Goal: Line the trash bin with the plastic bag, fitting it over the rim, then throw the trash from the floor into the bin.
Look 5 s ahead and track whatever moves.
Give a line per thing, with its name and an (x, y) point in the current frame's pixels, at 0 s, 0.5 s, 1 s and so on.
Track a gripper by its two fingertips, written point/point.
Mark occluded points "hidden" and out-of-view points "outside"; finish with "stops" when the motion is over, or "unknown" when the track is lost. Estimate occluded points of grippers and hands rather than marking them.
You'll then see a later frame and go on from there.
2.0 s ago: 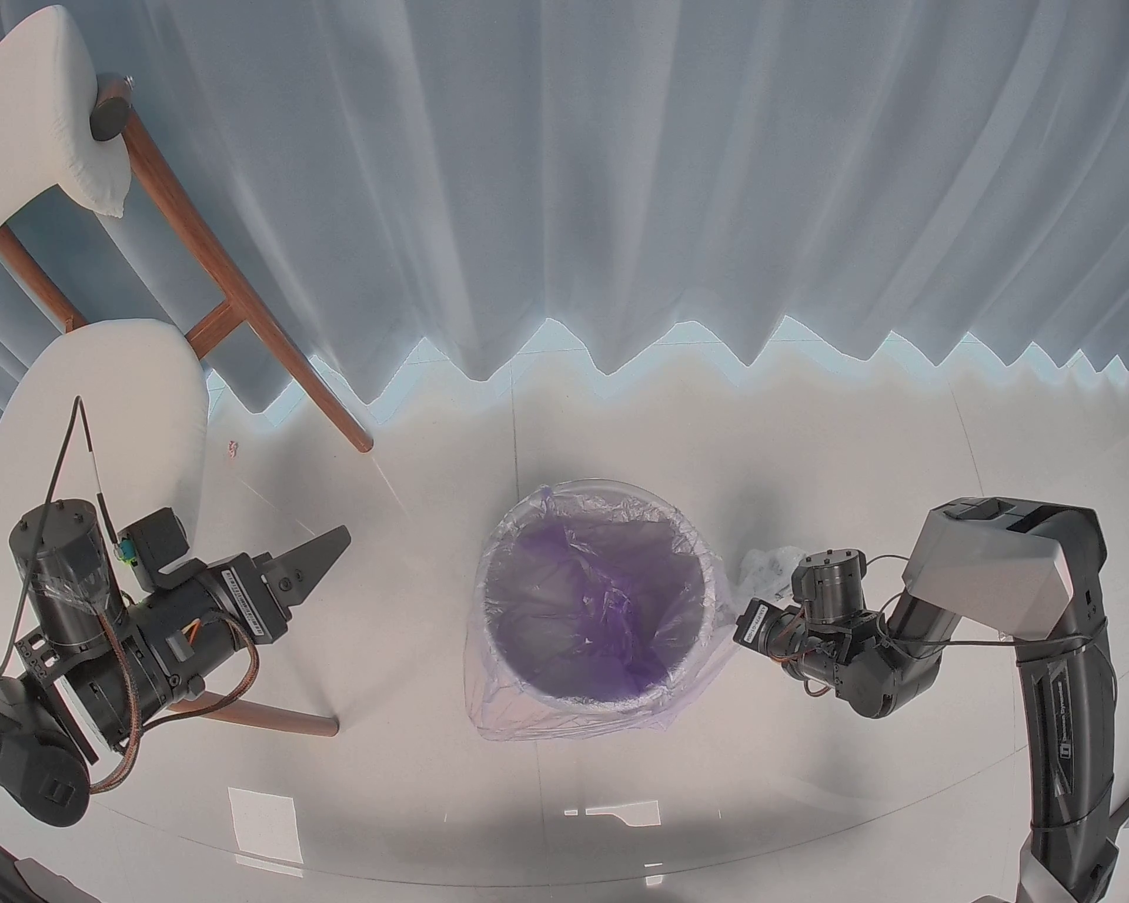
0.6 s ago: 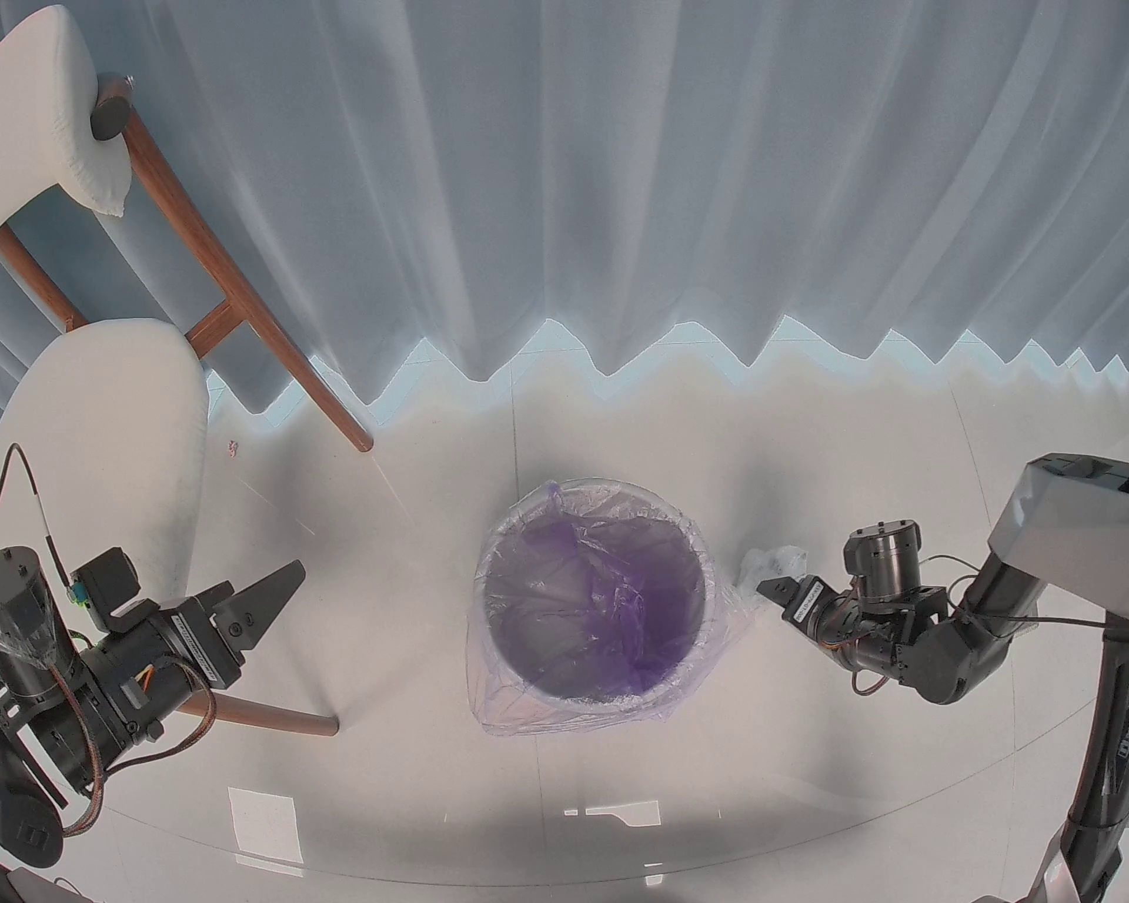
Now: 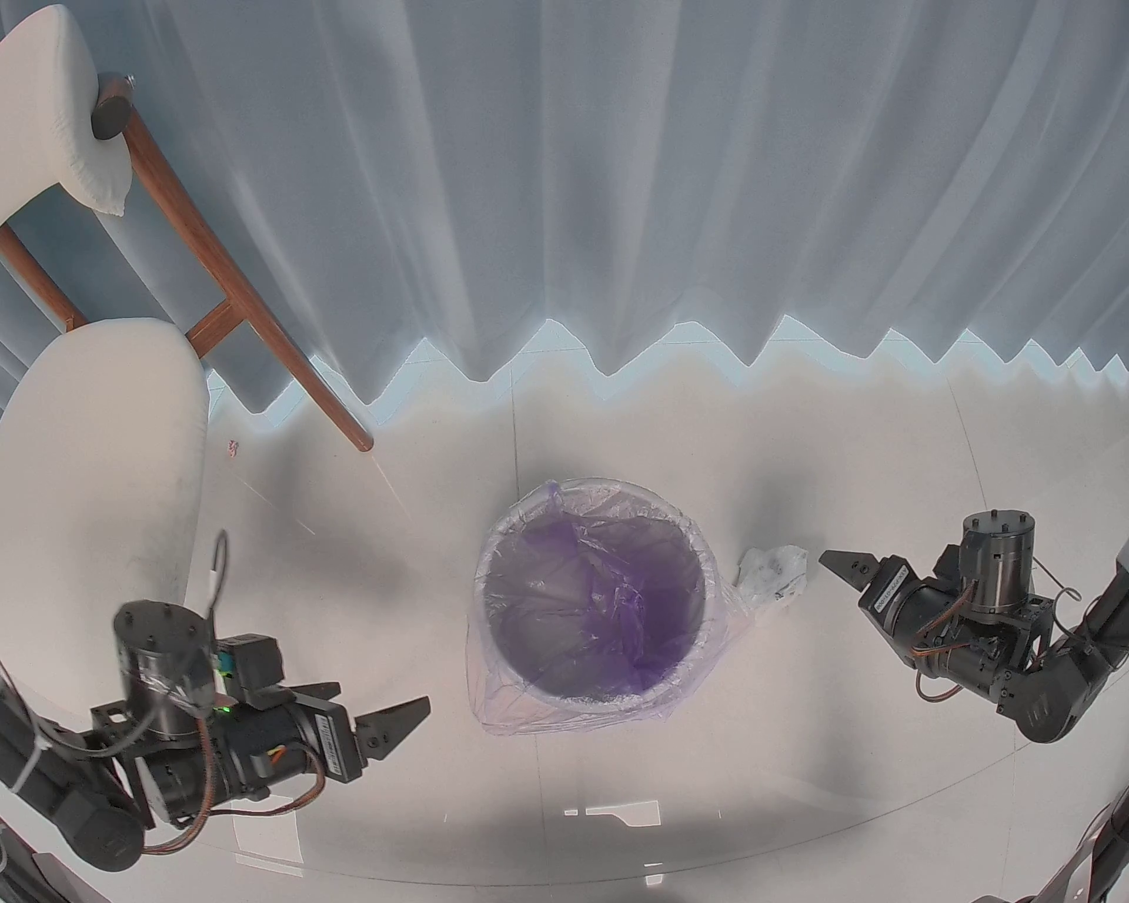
robot's left gripper: (340, 687)/(425, 704) (413, 697)/(494, 721) (459, 690)/(537, 729) (505, 707)/(515, 711) (502, 732)/(505, 733) (501, 723)/(505, 724) (466, 701)/(534, 732) (421, 683)/(505, 723) (334, 605)/(429, 630) (211, 551)/(268, 530) (164, 512)/(200, 486)
robot's right gripper: (826, 563)/(872, 617) (849, 545)/(891, 603) (853, 540)/(893, 600) (846, 548)/(887, 607) (846, 551)/(885, 614) (846, 556)/(885, 618) (845, 557)/(884, 619) (847, 563)/(886, 624) (837, 575)/(879, 646) (738, 627)/(808, 686) (651, 626)/(723, 681)

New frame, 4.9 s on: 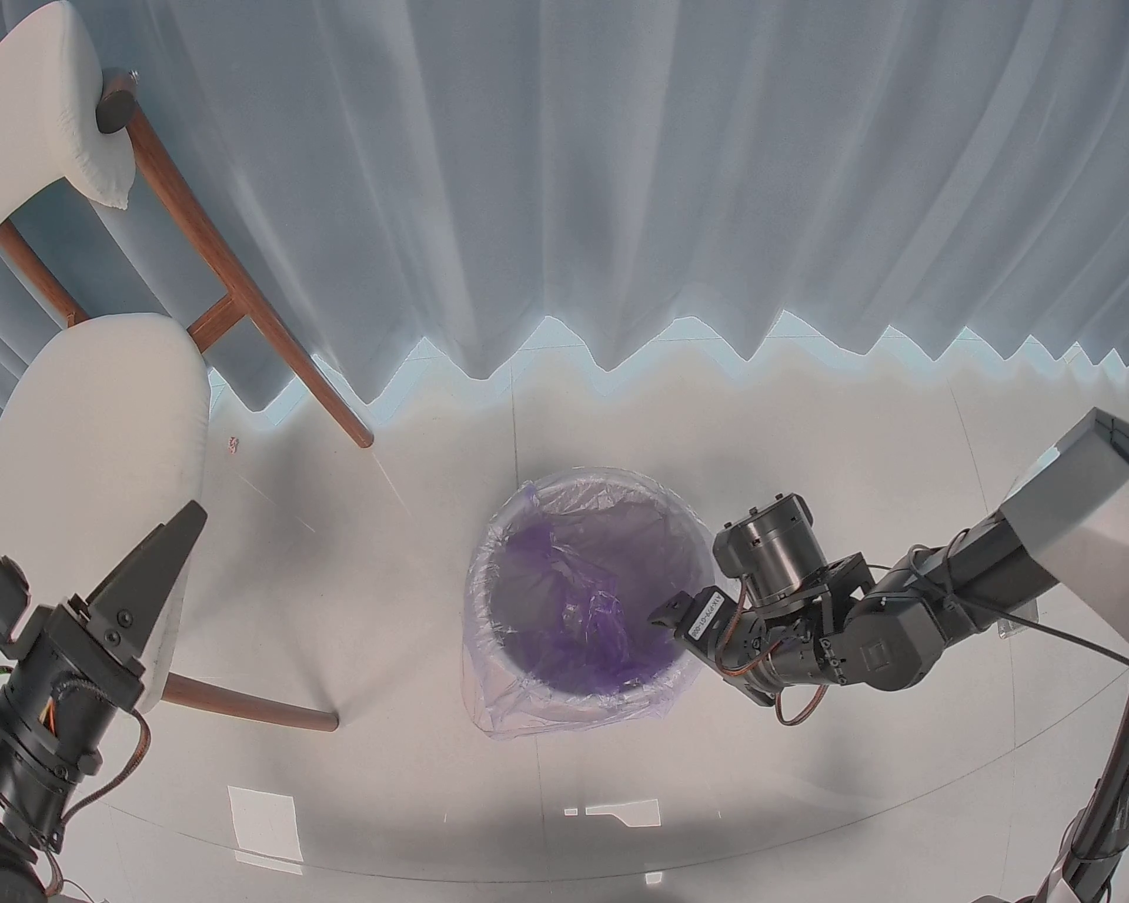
round trash bin: (596, 594) (596, 594) (598, 633) (599, 671) (594, 675) (580, 679) (566, 684) (566, 684) (566, 664) (564, 627) (564, 610)
purple plastic bag: (595, 601) (595, 601) (596, 641) (598, 680) (594, 681) (581, 683) (570, 688) (570, 688) (569, 669) (568, 636) (568, 621)
crumpled white paper: hidden (771, 575) hidden hidden hidden hidden hidden (771, 575) (768, 561) (764, 536) (764, 526)
robot's left gripper: (164, 529)/(194, 512) (145, 445)/(197, 424) (154, 443)/(208, 427) (156, 455)/(210, 442) (161, 469)/(217, 459) (167, 484)/(224, 477) (233, 529)/(296, 530) (337, 691)/(399, 651) (340, 728)/(394, 682) (345, 714)/(397, 667) (357, 684)/(406, 634)
robot's right gripper: (657, 624)/(729, 679) (634, 628)/(699, 678) (666, 653)/(676, 658) (685, 649)/(695, 645) (675, 631)/(683, 626) (651, 644)/(701, 613) (660, 605)/(727, 568) (743, 548)/(814, 534) (800, 563)/(867, 553) (808, 574)/(875, 565) (810, 571)/(876, 562)

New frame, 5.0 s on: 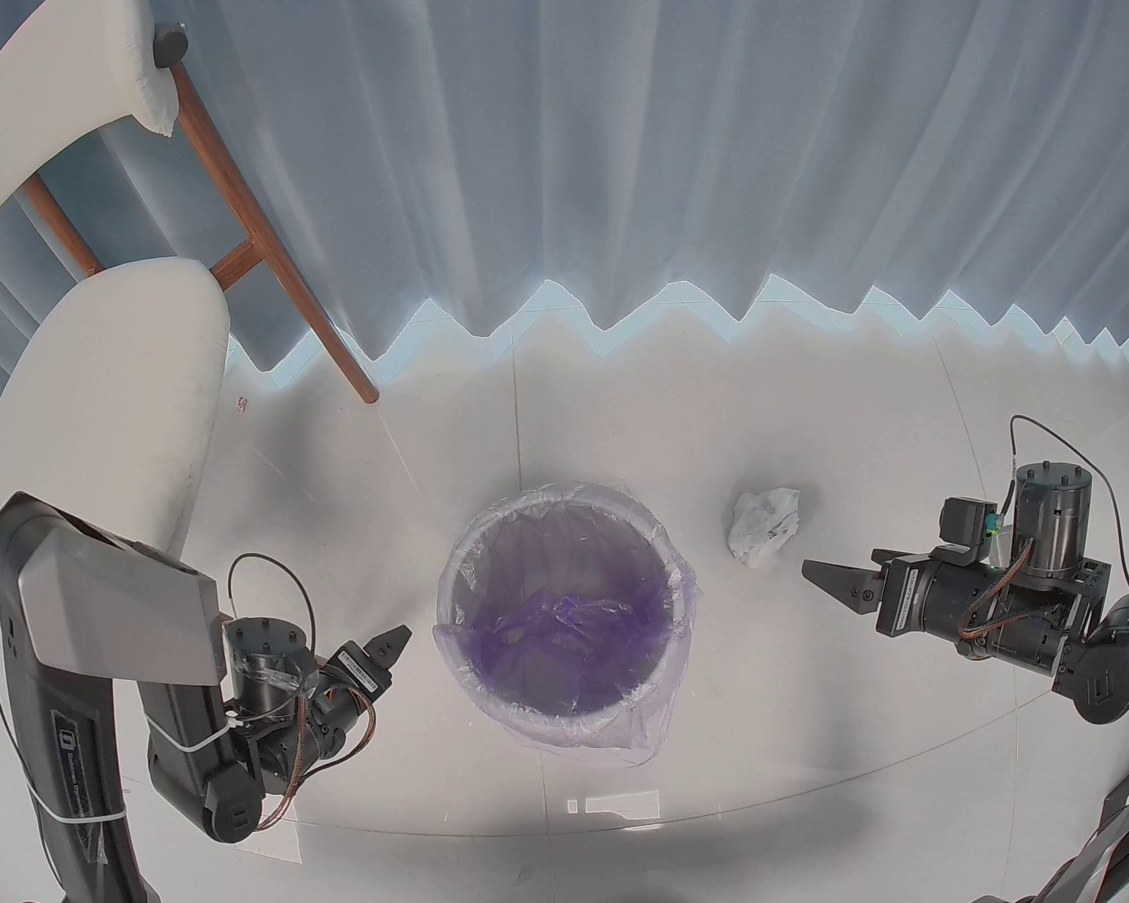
robot's left gripper: (357, 684)/(406, 634) (379, 659)/(421, 612) (409, 650)/(448, 606) (413, 641)/(463, 611) (393, 649)/(450, 620) (391, 641)/(449, 607) (350, 664)/(411, 625) (299, 638)/(353, 602) (212, 579)/(250, 541) (144, 581)/(198, 579) (70, 592)/(128, 590)
robot's right gripper: (810, 571)/(876, 562) (810, 582)/(876, 572) (812, 583)/(878, 577) (814, 584)/(880, 577) (814, 584)/(879, 578) (814, 588)/(879, 581) (822, 586)/(888, 580) (860, 559)/(918, 566) (893, 624)/(950, 634) (867, 575)/(927, 594) (797, 507)/(856, 532)

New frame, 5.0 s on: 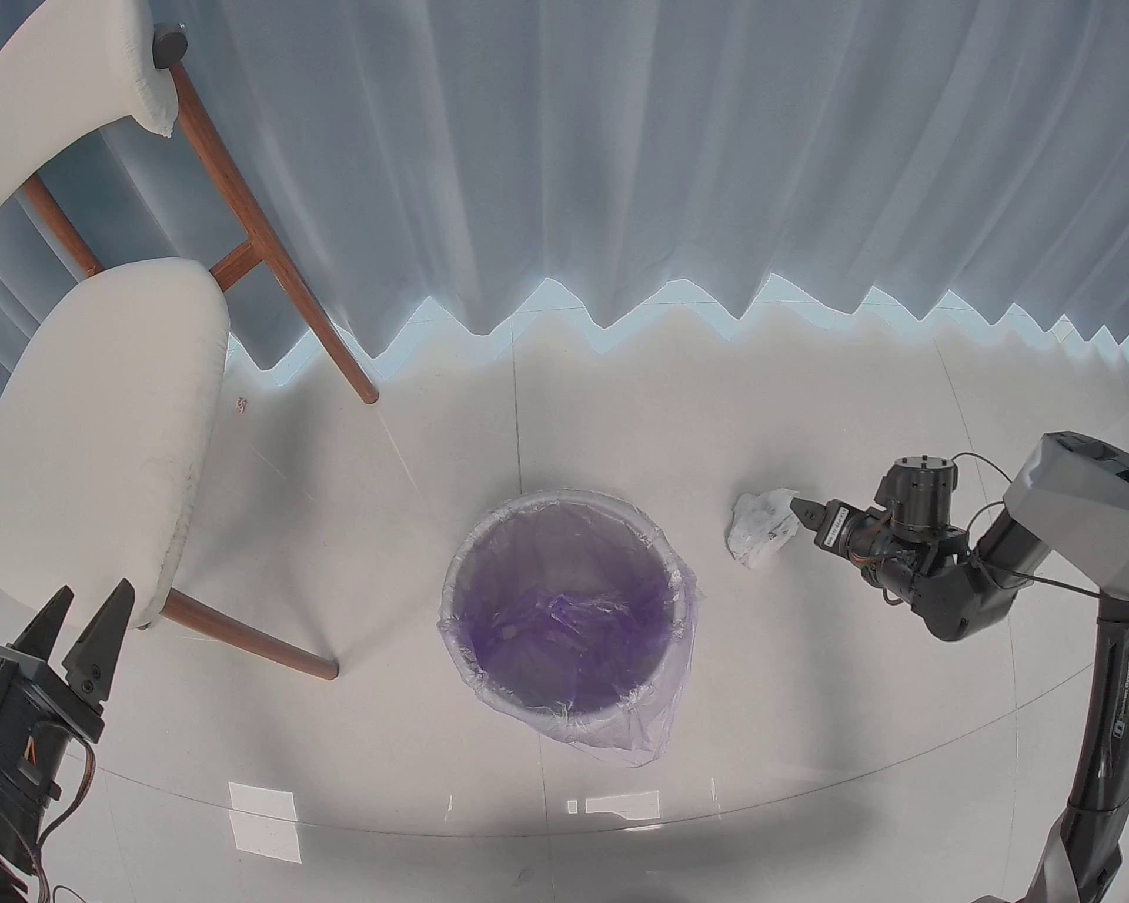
crumpled white paper: (764, 526) (764, 526) (773, 538) (807, 483) (819, 501) (797, 600) (695, 576) (620, 585) (577, 615) (577, 631) (577, 640)
robot's left gripper: (70, 592)/(128, 590) (65, 738)/(137, 767) (51, 757)/(128, 795) stops
robot's right gripper: (797, 507)/(856, 532) (768, 496)/(824, 520) (779, 544)/(786, 547) (826, 463)/(833, 467) (827, 479)/(835, 481) (809, 603)/(817, 600) (702, 555)/(712, 552) (606, 577)/(615, 573) (569, 595)/(609, 581) (586, 564)/(669, 539) (893, 522)/(961, 517)

